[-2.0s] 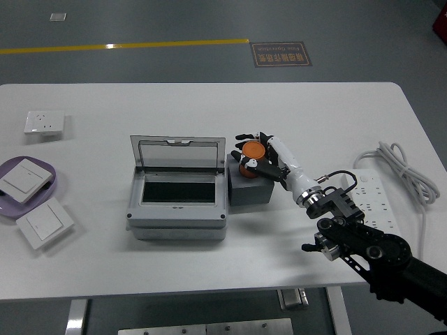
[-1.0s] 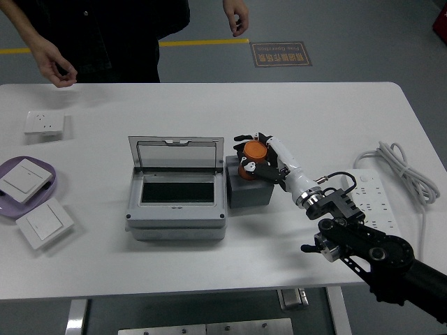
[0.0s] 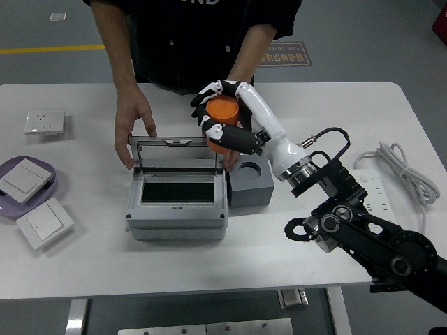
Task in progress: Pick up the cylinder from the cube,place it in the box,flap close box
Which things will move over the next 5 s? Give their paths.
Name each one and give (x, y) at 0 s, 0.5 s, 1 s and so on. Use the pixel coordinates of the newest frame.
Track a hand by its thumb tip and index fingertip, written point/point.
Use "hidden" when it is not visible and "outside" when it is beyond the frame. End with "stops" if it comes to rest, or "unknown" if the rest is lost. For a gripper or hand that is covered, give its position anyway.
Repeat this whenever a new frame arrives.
orange cylinder: (221, 124) (210, 158) (198, 177) (193, 183) (196, 184) (196, 184) (184, 194) (184, 194) (187, 193) hidden hidden
white and black robot hand: (199, 110)/(191, 104) (185, 157)/(179, 147) (172, 185)/(164, 168) (169, 197)/(157, 172) (169, 197)/(152, 172) (169, 197)/(152, 172) (163, 198)/(151, 165) (144, 181)/(134, 140) (151, 156)/(144, 118) (168, 140)/(164, 107) (184, 148)/(180, 120)
human hand on the right: (213, 133)/(228, 168) (210, 136)/(231, 165) (209, 137)/(231, 164) (208, 137)/(228, 164) (209, 137)/(228, 164) (209, 137)/(228, 164) (209, 137)/(228, 165) (227, 164)/(238, 175) (201, 188)/(217, 205) (211, 138)/(227, 174) (213, 138)/(228, 174)

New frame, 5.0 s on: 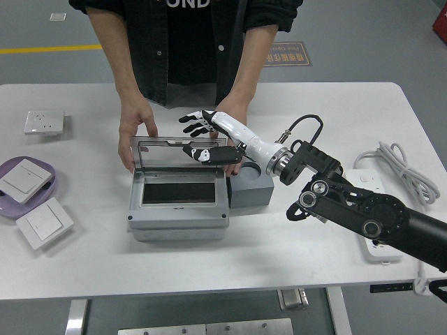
transparent box lid: (180, 154) (177, 163) (178, 188) stops
white and black robot hand: (184, 148)/(180, 120) (177, 170)/(169, 140) (174, 196)/(168, 168) (215, 154)/(209, 126) (273, 93)/(272, 71) (299, 64)/(284, 64) (306, 62)/(288, 69) (297, 79)/(298, 79) (289, 109)/(307, 94) (291, 119)/(311, 95) (312, 127)/(318, 84)
human hand on the left: (155, 137)/(133, 170) (155, 141)/(132, 171) (143, 128)/(127, 156) (101, 64)/(98, 85) (63, 76)/(56, 82) outside outside outside outside outside outside
human hand on the right: (213, 138)/(228, 174) (212, 138)/(229, 167) (214, 137)/(233, 156) (223, 94)/(231, 100) outside outside outside outside outside outside outside

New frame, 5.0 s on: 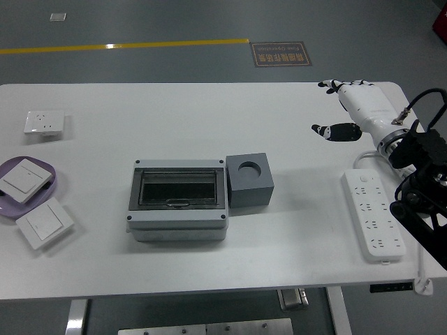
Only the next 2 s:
white and black robot hand: (312, 127)/(318, 84) (327, 122)/(323, 82) (335, 116)/(334, 74) (340, 117)/(342, 73) (337, 113)/(349, 67)

